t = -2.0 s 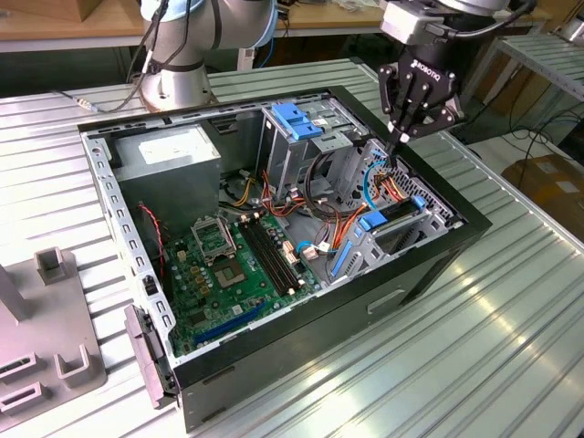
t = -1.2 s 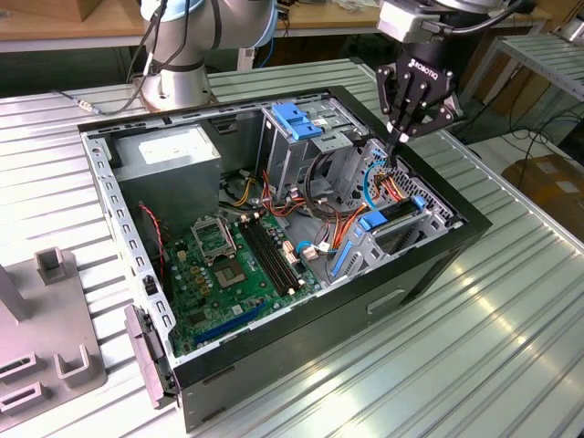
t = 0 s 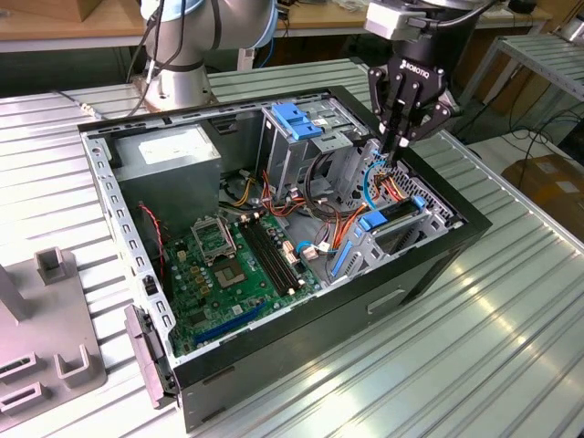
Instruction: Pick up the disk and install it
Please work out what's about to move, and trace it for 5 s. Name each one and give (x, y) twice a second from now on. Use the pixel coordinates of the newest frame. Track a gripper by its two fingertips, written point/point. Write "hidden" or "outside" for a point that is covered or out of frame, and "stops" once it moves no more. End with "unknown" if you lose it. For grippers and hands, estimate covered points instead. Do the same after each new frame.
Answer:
gripper: (388, 152)/(394, 156) (384, 151)/(395, 158) (386, 154)/(397, 161) (386, 156)/(397, 162) (395, 163)/(396, 163) (397, 164)/(398, 164) (396, 165)/(404, 169) (394, 168)/(402, 171) (393, 171)/(401, 174) (396, 172)/(400, 174) (397, 176)/(401, 177)

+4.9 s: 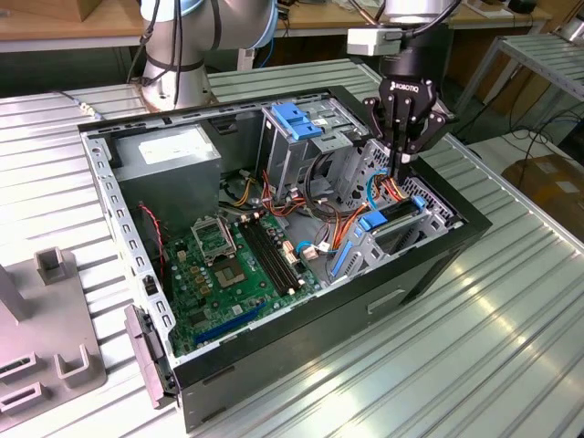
gripper: (397, 174)/(400, 176) (397, 180)/(400, 181) (393, 181)/(397, 182) (393, 183)/(397, 185) (395, 185)/(398, 187) (394, 187)/(398, 189) (392, 189)/(396, 191) (388, 189)/(391, 191) (387, 191)/(390, 193) (387, 193)/(390, 195) (390, 194)/(394, 197)

